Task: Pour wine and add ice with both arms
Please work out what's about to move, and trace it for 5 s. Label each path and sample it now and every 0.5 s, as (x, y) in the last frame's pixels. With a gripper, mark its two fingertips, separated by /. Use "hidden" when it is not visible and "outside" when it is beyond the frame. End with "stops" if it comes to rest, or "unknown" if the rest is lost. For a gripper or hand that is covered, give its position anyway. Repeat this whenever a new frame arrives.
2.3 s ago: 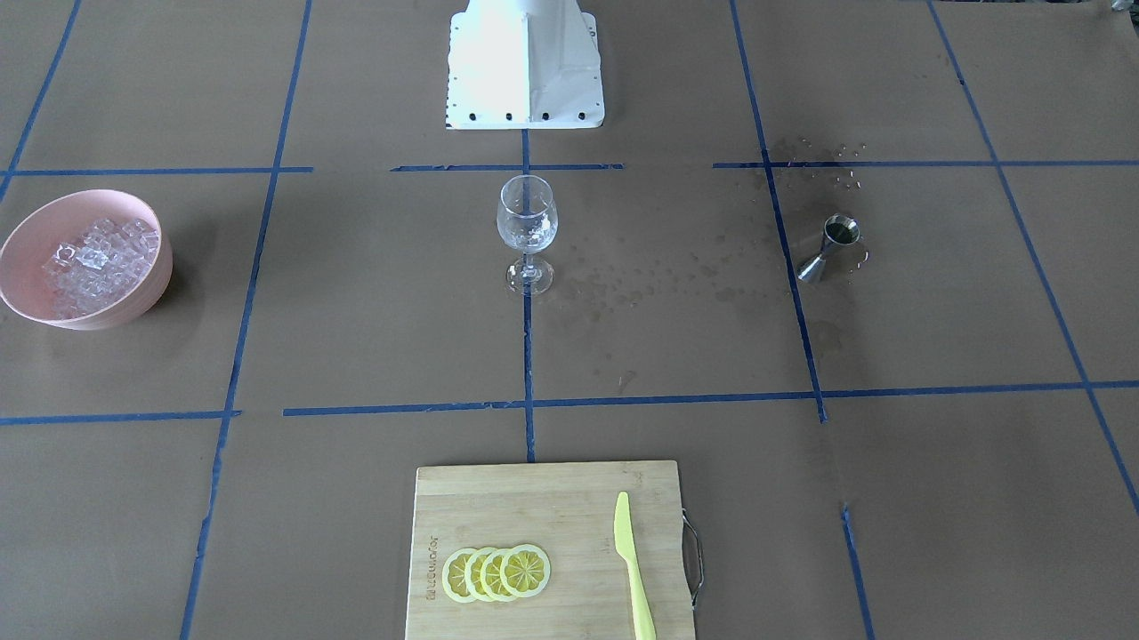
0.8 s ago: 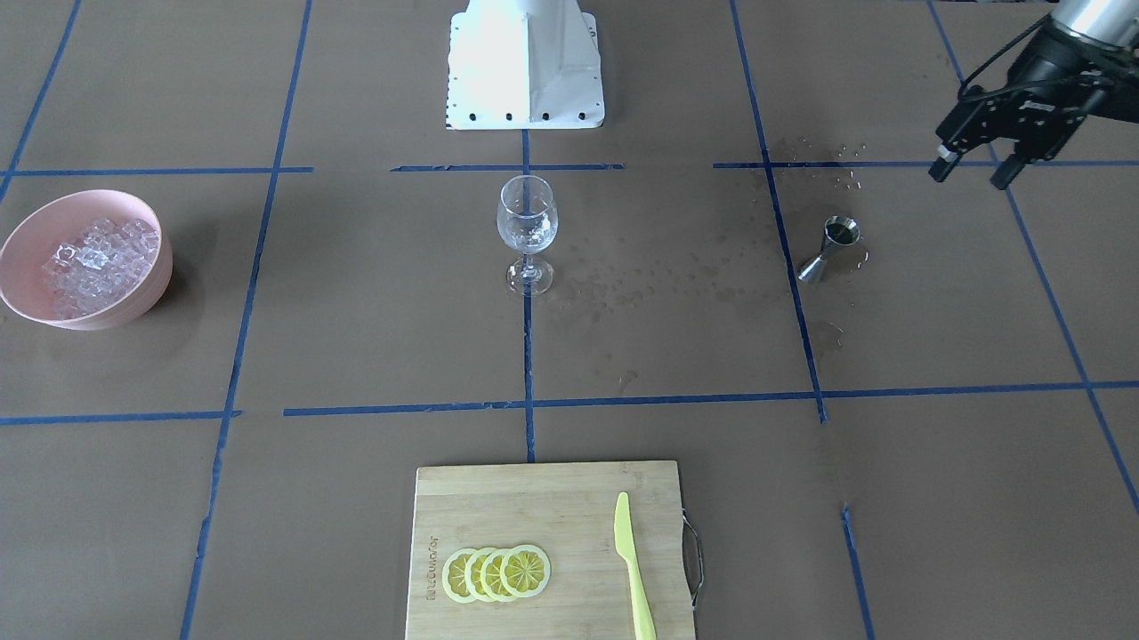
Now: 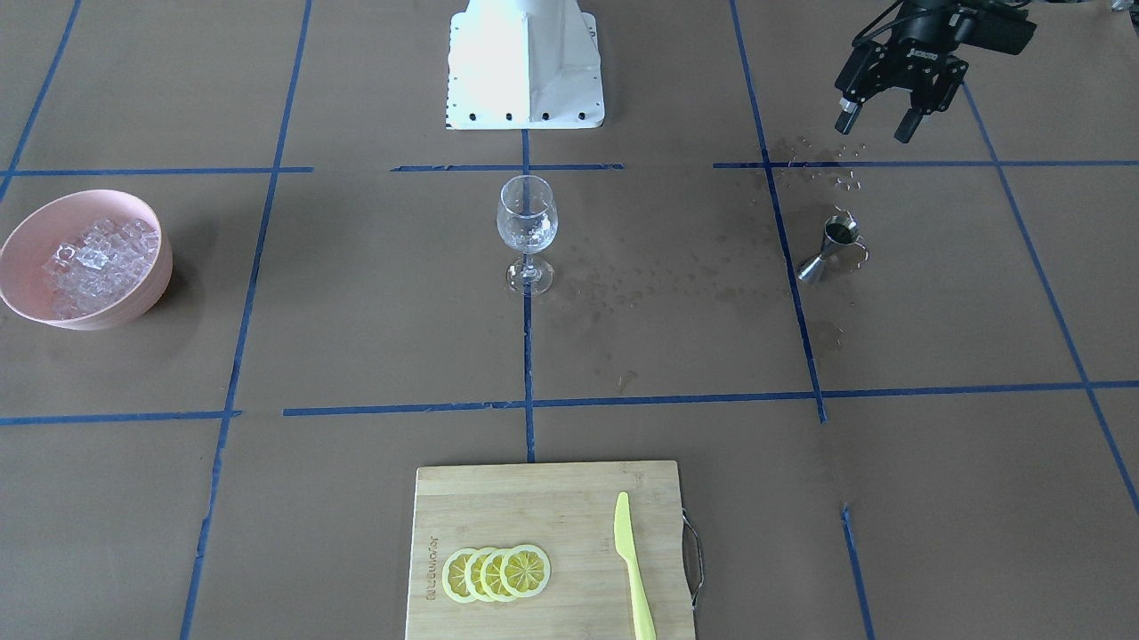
robot's left gripper: (901, 141)/(846, 133) (857, 143)/(805, 146) (852, 160)/(801, 168) (841, 195)/(790, 202) (847, 210)/(796, 218) (847, 227)/(796, 236) (864, 250)/(813, 262) (849, 265)/(804, 276) (847, 270)/(812, 279) stops

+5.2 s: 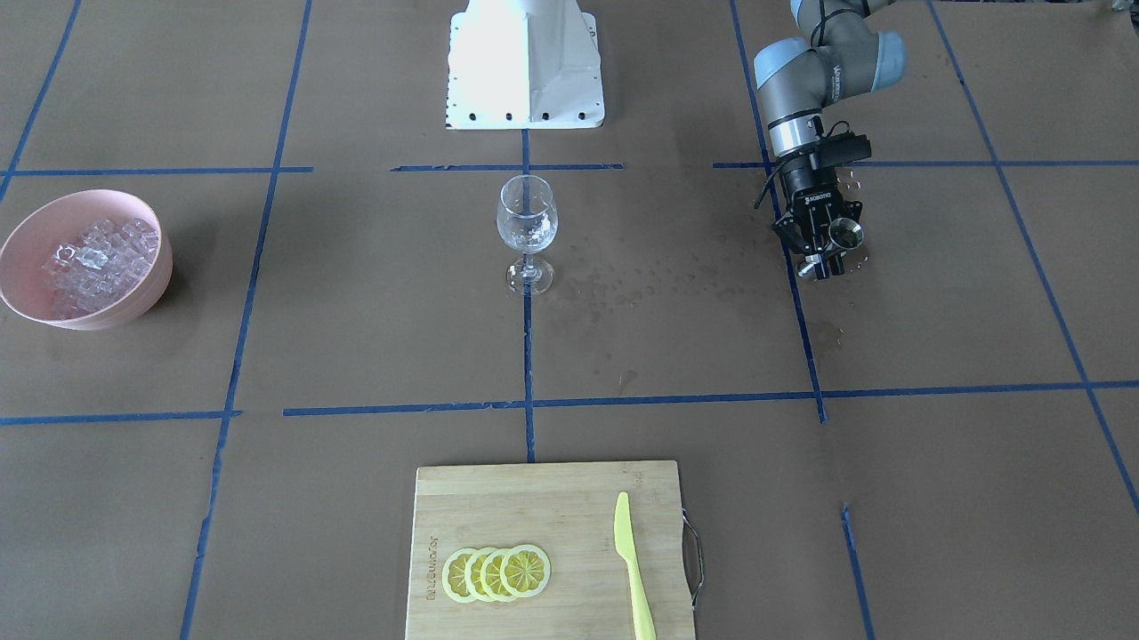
steel jigger: (831, 247) (828, 242) (823, 238) (787, 237) (736, 229) (667, 210) (637, 201) (618, 195) (600, 188) (578, 172) (577, 172)
robot's left gripper: (839, 276)/(827, 279) (833, 268)/(821, 271) (830, 273)/(817, 276) (802, 282)/(788, 284) (740, 272)/(724, 272) (668, 254)/(651, 253) (635, 247)/(618, 244) (622, 243)/(605, 241) (607, 233)/(591, 231) (583, 214)/(568, 212) (580, 211)/(566, 209)
robot's right gripper: outside outside outside outside outside outside outside outside (16, 175)/outside stops

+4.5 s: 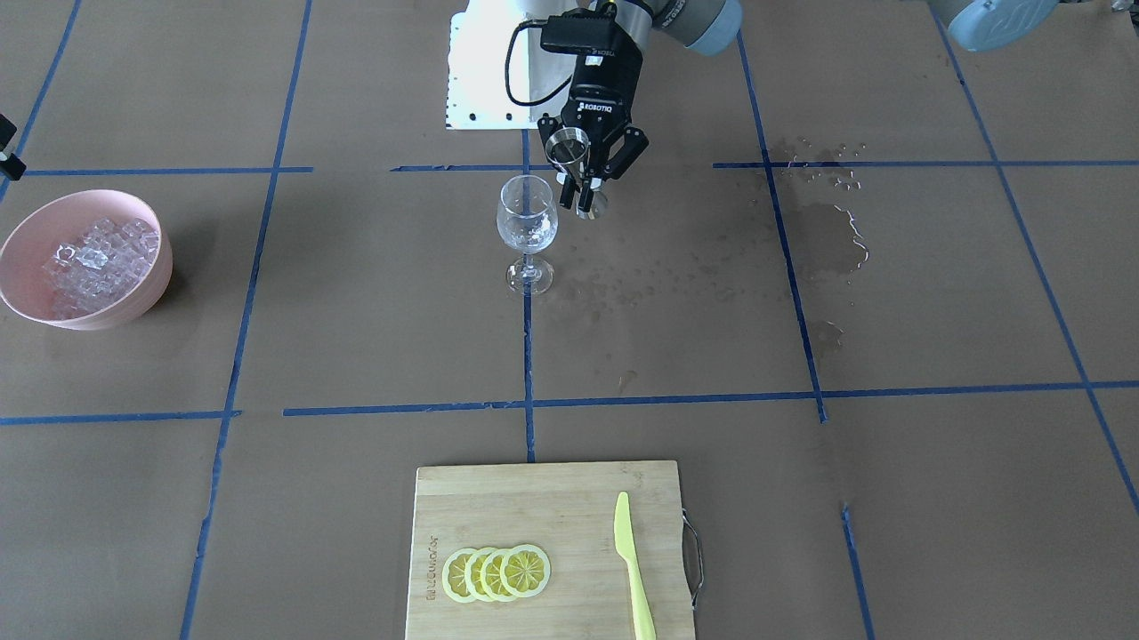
robot's left gripper: (582, 214)/(567, 211) (580, 211)/(567, 209) (584, 210)/(572, 210) (590, 211)/(581, 213) (593, 211)/(585, 214) (600, 211)/(594, 214) (609, 211)/(604, 216) (611, 212)/(607, 218) (605, 209)/(602, 214) (592, 200)/(588, 205) (590, 198)/(583, 203)

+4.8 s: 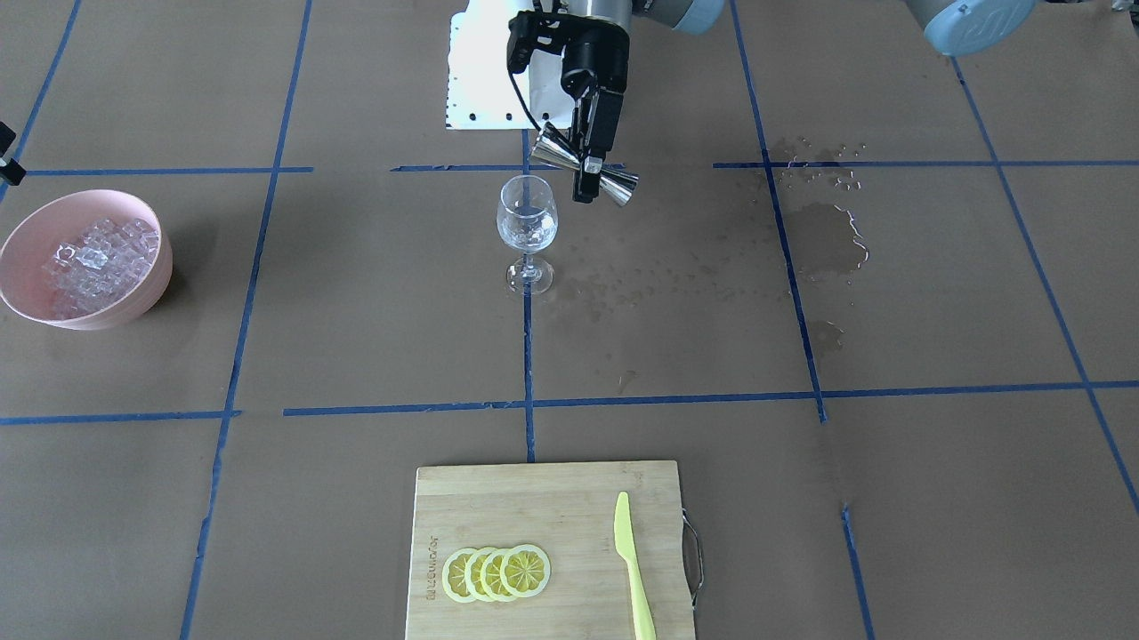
steel jigger: (584, 165) (601, 169) (618, 173) (662, 182) (713, 191) (764, 201) (778, 203) stops
robot's left gripper: (589, 199)/(584, 204) (600, 196)/(591, 200) (625, 207)/(611, 209) (687, 237)/(670, 237) (737, 244)/(720, 242) (777, 246)/(759, 244) (784, 246)/(767, 244) stops
robot's right gripper: (19, 180)/outside (18, 181)/outside (16, 184)/outside (37, 197)/outside (77, 217)/outside (96, 235)/(21, 239) (104, 244)/(35, 245) (122, 247)/(56, 247) (122, 252)/(68, 252) (121, 256)/(74, 256) (110, 258)/(86, 258)

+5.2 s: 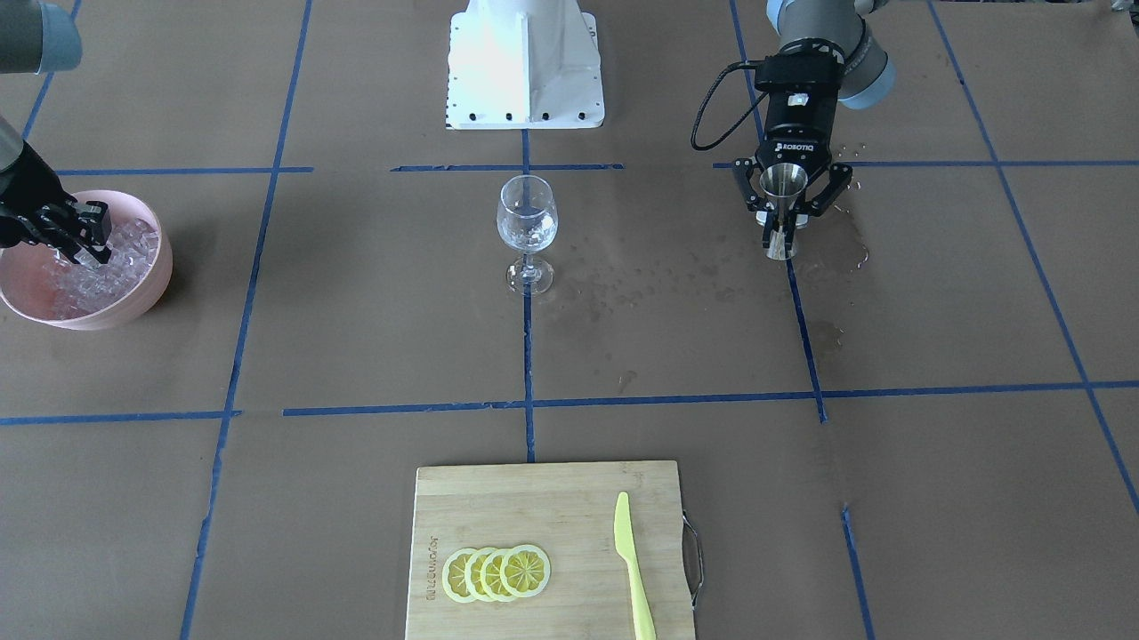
steel jigger: (783, 206) (802, 214) (822, 222) (834, 226) (838, 226) (838, 227) (835, 228) (829, 232) (824, 235) stops
clear ice cube: (91, 258) (86, 251) (82, 243) (88, 237) (104, 230) (118, 224) (128, 218) stops
robot's left gripper: (787, 249)/(770, 248) (787, 258)/(770, 256) (805, 267)/(788, 265) (849, 268)/(834, 266) (844, 263)/(830, 261) (836, 260)/(823, 259) (835, 262)/(821, 261) (826, 267)/(812, 266) (825, 267)/(809, 266) (833, 266)/(806, 264) (848, 258)/(789, 250)
robot's right gripper: (107, 259)/(84, 259) (94, 256)/(71, 256) (93, 246)/(70, 247) (104, 236)/(80, 239) (122, 232)/(97, 238) (137, 222)/(113, 229) (145, 217)/(121, 225) stops

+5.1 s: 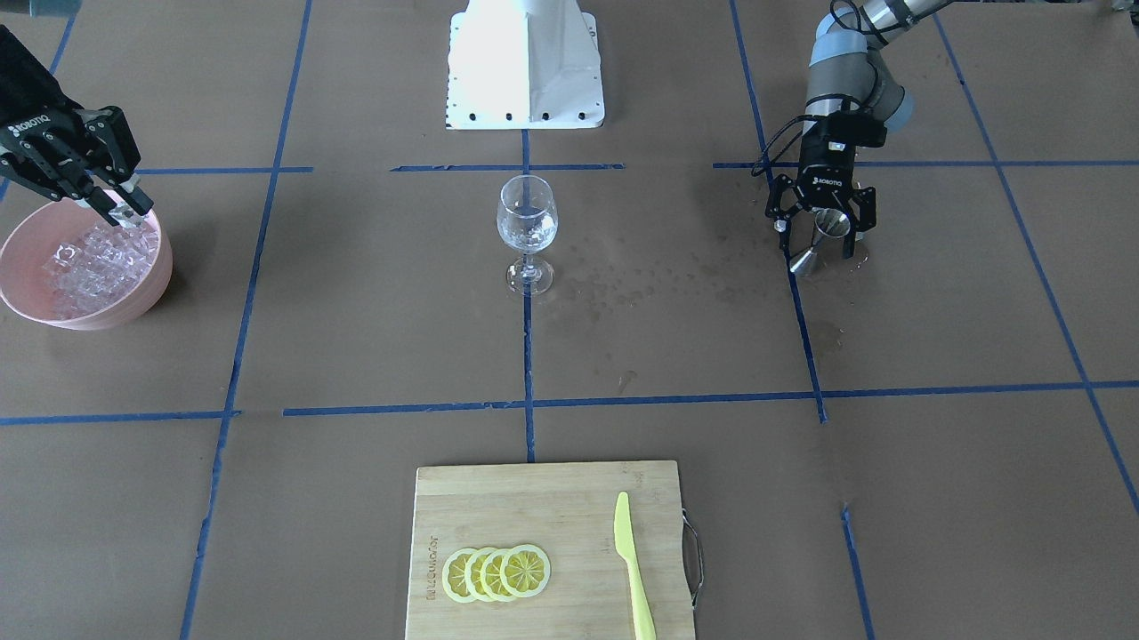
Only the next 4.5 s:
clear ice cube: (128, 213) (128, 213) (136, 208) (145, 202) (179, 194) (250, 181) (326, 181) (393, 187) (443, 183) (493, 179)
robot's left gripper: (846, 258)/(787, 250) (836, 252)/(779, 240) (851, 244)/(793, 231) (855, 214)/(796, 198) (848, 203)/(792, 184) (855, 181)/(802, 159) (849, 158)/(799, 135) (852, 146)/(801, 126) (852, 131)/(802, 110) (843, 109)/(793, 86)
robot's right gripper: (148, 212)/(124, 221) (148, 211)/(124, 220) (149, 209)/(126, 217) (152, 206)/(129, 215) (198, 182)/(177, 193) (269, 167)/(248, 181) (342, 172)/(322, 186) (419, 187)/(399, 201) (480, 180)/(459, 194) (520, 173)/(498, 186)

